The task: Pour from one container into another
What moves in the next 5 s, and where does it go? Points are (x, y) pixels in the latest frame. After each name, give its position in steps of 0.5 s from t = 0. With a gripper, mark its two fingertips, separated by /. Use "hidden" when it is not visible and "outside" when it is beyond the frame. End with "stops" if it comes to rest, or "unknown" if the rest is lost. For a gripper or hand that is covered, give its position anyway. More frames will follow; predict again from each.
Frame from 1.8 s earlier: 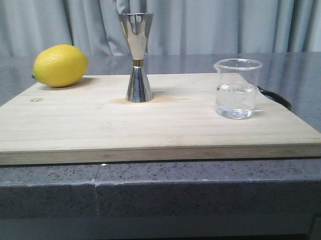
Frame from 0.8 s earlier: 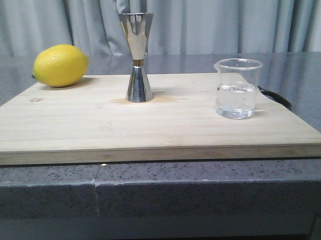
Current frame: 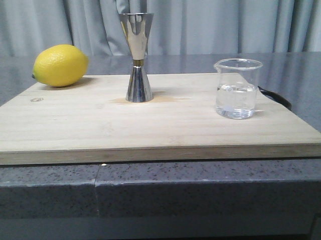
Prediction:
robot's left gripper: outside outside outside outside outside outside (31, 19)/(46, 11) (74, 46)/(79, 45) (99, 62)/(107, 66) (145, 47)/(154, 51) (152, 42)/(156, 43)

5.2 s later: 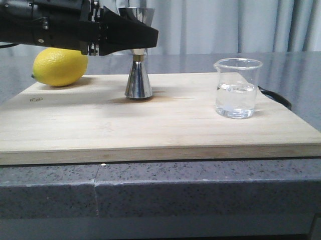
steel double-cone jigger: (137, 53) (139, 38) (141, 22) (141, 19) stops
small clear glass beaker: (237, 89) (237, 89) (237, 89) (237, 89) (237, 89) (238, 89) (239, 87) (242, 82) (241, 58) hidden hidden
robot's left gripper: (153, 38)/(157, 38) (156, 3)/(161, 1) stops
robot's right gripper: outside outside outside (294, 22)/outside (259, 72)/(298, 68) (225, 79)/(262, 73) (206, 94)/(242, 86) (212, 90)/(237, 84) (213, 17)/(239, 18) outside outside

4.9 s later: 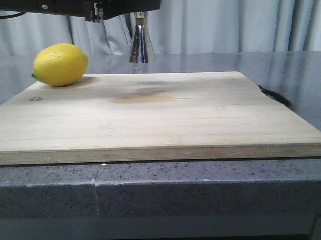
robot's right gripper: outside outside outside outside outside outside outside outside outside outside (237, 14)/(261, 12)

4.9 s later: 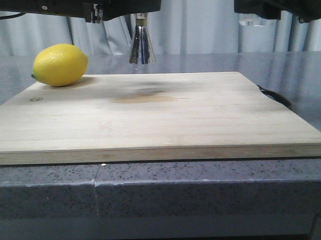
steel double-cone jigger: (141, 19) (141, 19) (141, 19) (141, 19) (141, 19) (141, 19) (141, 23) (138, 37) (136, 49) (136, 53) (136, 57)
small clear glass beaker: (256, 2) (238, 42) (226, 67) stops
robot's left gripper: (156, 3)/(161, 1) (156, 3)/(161, 1) (156, 3)/(161, 1) (156, 3)/(161, 1) (156, 3)/(161, 1) (156, 3)/(161, 1) (156, 3)/(161, 1) (155, 15)/(160, 14) (152, 33)/(156, 35) (152, 42)/(156, 44) (152, 42)/(156, 44)
robot's right gripper: (240, 3)/(264, 1) (218, 51)/(239, 49) (210, 71)/(230, 68) (211, 84)/(243, 80) (274, 67)/(318, 65) outside outside outside outside outside outside

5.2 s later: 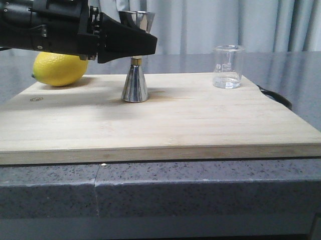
robot's left gripper: (152, 42)/(156, 44) (151, 42)/(157, 45) (132, 23)/(140, 27) outside outside outside outside outside outside outside outside

